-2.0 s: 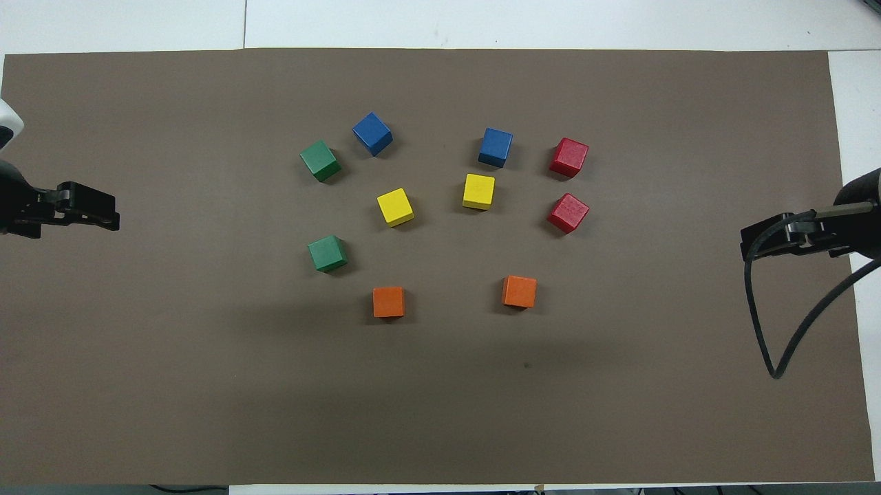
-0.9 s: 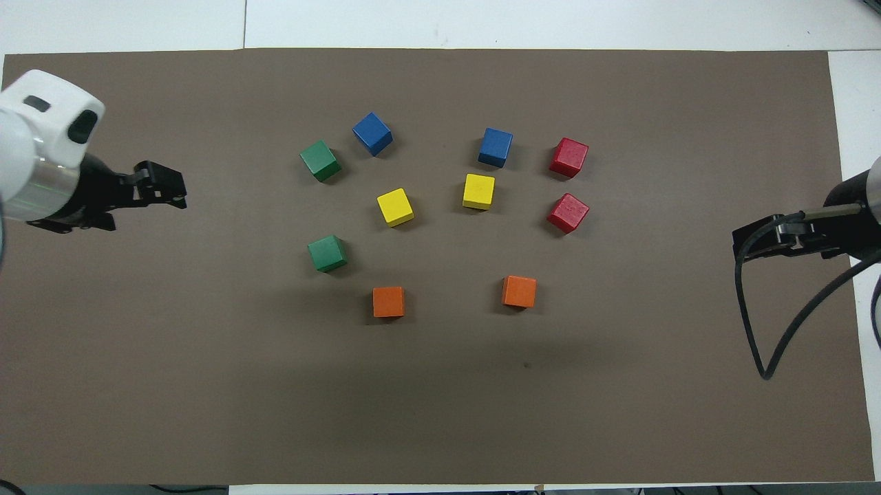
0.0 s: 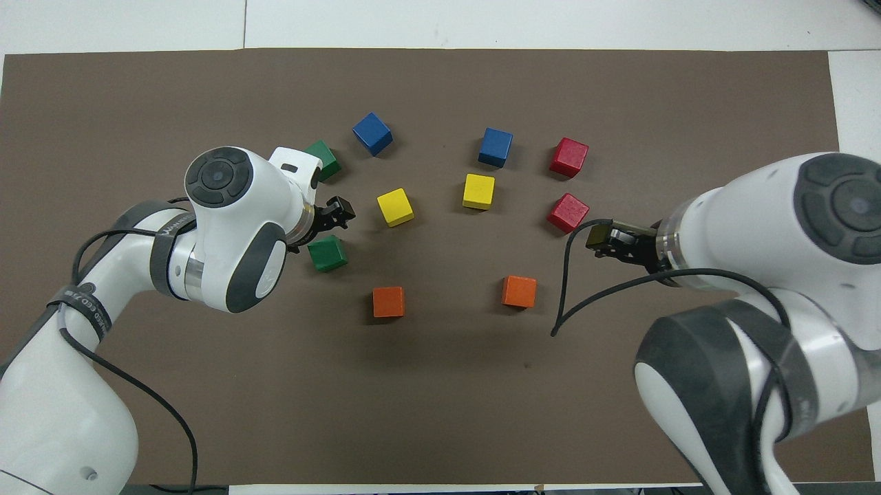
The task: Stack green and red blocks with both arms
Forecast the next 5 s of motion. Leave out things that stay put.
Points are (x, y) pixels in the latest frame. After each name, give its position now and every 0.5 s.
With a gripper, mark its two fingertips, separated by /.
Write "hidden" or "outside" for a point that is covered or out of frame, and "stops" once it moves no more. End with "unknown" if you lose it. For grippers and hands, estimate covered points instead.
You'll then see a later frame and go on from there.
green block: (328, 253) (326, 253) (304, 257) (173, 256) (154, 259) (160, 255) (164, 242) stops
red block: (569, 213) (568, 213) (566, 214) (566, 214) (566, 213) (566, 212) (567, 212) (593, 213) (664, 210) (690, 208) (687, 206)
robot's left gripper: (340, 221)/(296, 244) (348, 231)/(309, 249) (315, 245)/(287, 254) (160, 244)/(131, 248) (170, 251)/(143, 253) (172, 247)/(144, 249) (160, 219)/(109, 222) (241, 161)/(193, 182) (310, 130)/(271, 163) (329, 131)/(293, 163) (337, 138)/(301, 166)
robot's right gripper: (663, 273)/(600, 250) (598, 257)/(556, 222) (589, 243)/(551, 208) (589, 233)/(552, 200) (590, 224)/(553, 193) (585, 224)/(550, 195) (576, 219)/(555, 202) (612, 215)/(586, 203) (700, 204)/(672, 197) (701, 209)/(674, 204) (709, 208)/(660, 199)

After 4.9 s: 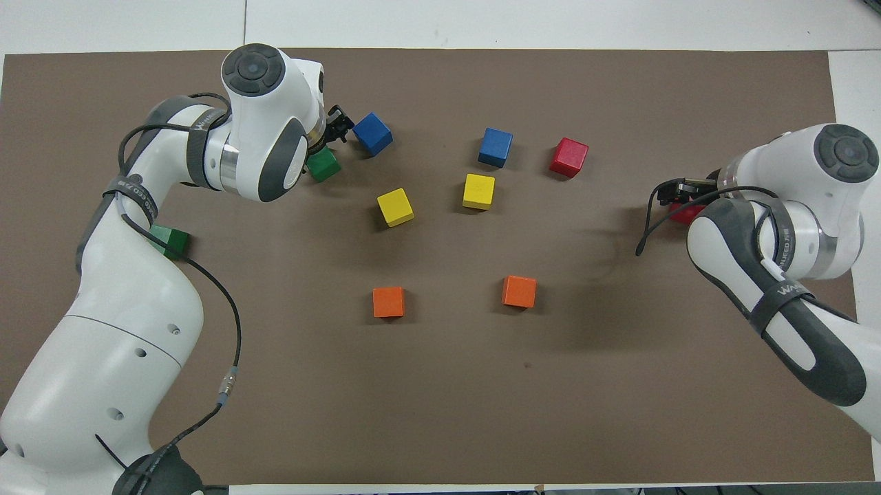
green block: (321, 161) (307, 172) (192, 219) (128, 252) (126, 250) (132, 242) (143, 237) stops
red block: (569, 157) (569, 157) (569, 157) hidden hidden (569, 157) (569, 157) hidden (559, 157) hidden (694, 202)
robot's left gripper: (338, 137)/(301, 165) (319, 152)/(297, 168) (204, 184)/(172, 195) (148, 243)/(116, 245) (146, 237)/(115, 237) (153, 230)/(123, 228) (165, 227)/(136, 223) (164, 228)/(136, 223) (169, 230)/(122, 222) (128, 228)/(72, 222) (75, 235)/(9, 231)
robot's right gripper: (712, 208)/(664, 200) (652, 193)/(598, 176) (611, 186)/(563, 167) (592, 155)/(546, 137) (587, 144)/(543, 126) (584, 148)/(540, 130) (587, 152)/(544, 135) (576, 162)/(538, 147) (571, 158)/(546, 149) (655, 159)/(625, 153) (717, 194)/(687, 187)

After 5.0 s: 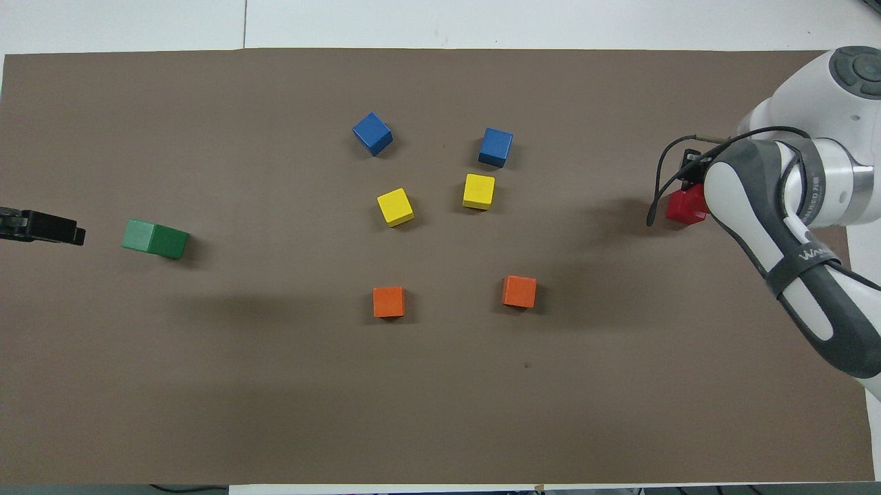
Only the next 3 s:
robot's left gripper: (75, 235)/(9, 231) (94, 236)/(29, 238) (90, 241)/(25, 244) (82, 233)/(13, 239) (108, 229)/(38, 236) (105, 229)/(35, 236) (101, 228)/(31, 236)
robot's right gripper: (715, 193)/(685, 186) (716, 198)/(687, 190) (710, 198)/(682, 188) (719, 201)/(678, 186) (733, 196)/(681, 179) (810, 198)/(735, 182) (837, 240)/(755, 233)

